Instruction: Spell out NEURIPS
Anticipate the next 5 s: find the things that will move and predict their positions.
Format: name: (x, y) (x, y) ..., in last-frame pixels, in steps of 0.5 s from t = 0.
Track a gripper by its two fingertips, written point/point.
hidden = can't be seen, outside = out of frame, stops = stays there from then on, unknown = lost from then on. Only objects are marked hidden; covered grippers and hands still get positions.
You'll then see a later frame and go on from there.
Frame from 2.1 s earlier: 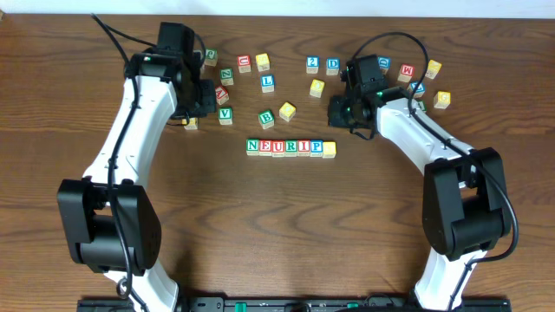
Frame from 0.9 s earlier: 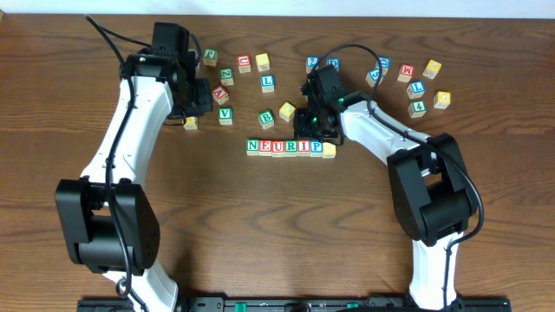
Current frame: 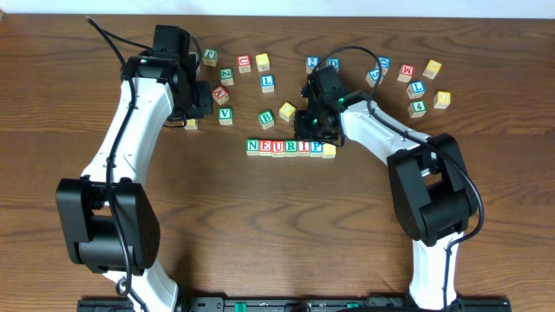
robot's left gripper: (198, 109)/(199, 109) (198, 109)/(199, 109) (198, 109)/(199, 109) (198, 109)/(199, 109) (198, 109)/(199, 109) (196, 114)/(197, 114) (217, 133)/(218, 133) (225, 138)/(227, 138) (233, 143)/(235, 143) (242, 145)/(243, 145) (244, 146)/(245, 145)
robot's right gripper: (298, 134)/(298, 134) (298, 134)/(298, 134) (298, 135)/(298, 135) (298, 135)/(298, 135) (298, 134)/(298, 134) (325, 111)/(325, 111) (350, 129)/(351, 129) (348, 139)/(348, 139) (345, 143)/(345, 143) (338, 144)/(338, 144) (340, 147)/(340, 147)

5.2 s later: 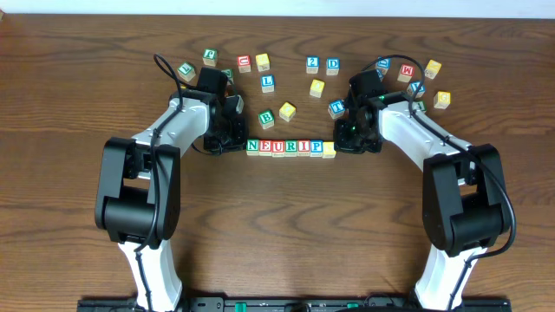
green N block: (252, 147) (255, 149) (256, 152) (257, 155) stops
red E block: (265, 147) (268, 149) (269, 152) (270, 155) (272, 159) stops
red U block: (278, 148) (281, 150) (282, 153) (283, 157) stops
green R block: (290, 148) (293, 149) (294, 152) (296, 156) (298, 159) stops
red I block: (304, 148) (306, 149) (307, 152) (308, 156) (310, 159) stops
blue P block: (317, 148) (319, 149) (320, 153) (321, 156) stops
yellow S block: (329, 150) (331, 150) (333, 154) (334, 157) stops
robot's left gripper: (244, 146)/(245, 146) (248, 148)/(249, 148) (249, 152)/(250, 152) (248, 157)/(249, 157) (251, 159)/(252, 159) (251, 159)/(253, 160) (239, 156)/(240, 156) (206, 133)/(210, 133) (174, 110)/(191, 110) (169, 121)/(196, 122) (163, 120)/(191, 120)
robot's right gripper: (340, 147)/(340, 147) (340, 148)/(340, 148) (340, 152)/(340, 152) (340, 158)/(340, 158) (344, 158)/(344, 158) (346, 155)/(346, 155) (357, 153)/(357, 153) (371, 133)/(377, 134) (379, 124)/(389, 126) (383, 128)/(397, 130) (384, 131)/(398, 133)

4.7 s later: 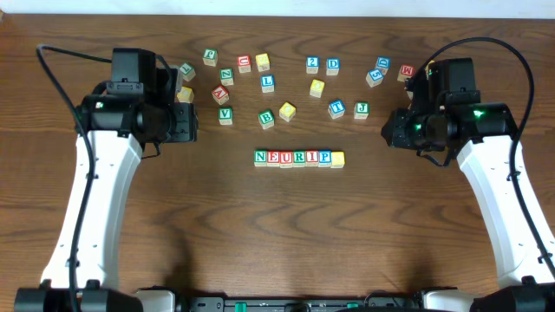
robot's left gripper: (169, 124)/(195, 124) (161, 120)/(189, 120) (152, 122)/(199, 123) (152, 122)/(199, 124) (152, 122)/(199, 124) (152, 122)/(199, 123) (151, 122)/(199, 123) (151, 122)/(198, 123) (151, 122)/(198, 123) (151, 122)/(198, 123) (146, 108)/(195, 110)
robot's right gripper: (384, 130)/(398, 133) (384, 132)/(398, 134) (391, 118)/(413, 120) (386, 119)/(433, 121) (390, 124)/(438, 127) (397, 105)/(447, 104) (402, 167)/(449, 166) (398, 176)/(444, 176) stops

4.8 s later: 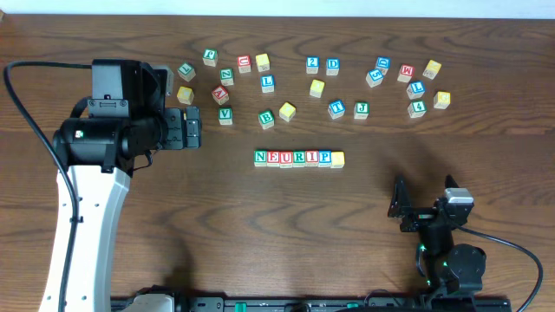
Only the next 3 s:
robot's left gripper: (151, 122)/(198, 123) (127, 102)/(179, 103) (121, 146)/(172, 145) (131, 168)/(180, 169) (130, 178)/(179, 177) stops

